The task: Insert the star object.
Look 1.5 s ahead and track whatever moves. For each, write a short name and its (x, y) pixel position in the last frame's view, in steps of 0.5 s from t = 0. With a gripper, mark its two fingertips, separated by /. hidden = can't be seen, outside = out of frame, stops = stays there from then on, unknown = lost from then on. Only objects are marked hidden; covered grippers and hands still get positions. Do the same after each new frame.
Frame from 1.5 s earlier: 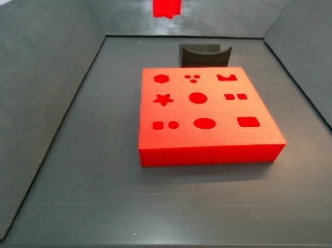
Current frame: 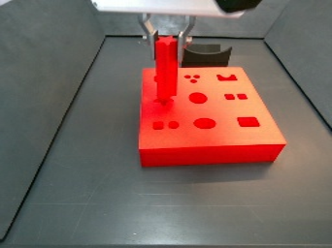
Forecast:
red star peg: (167, 69) (162, 75) (167, 78) (160, 90)
robot gripper: (154, 59)/(180, 61) (149, 67)/(175, 69) (155, 70)/(179, 74) (148, 83)/(171, 86)

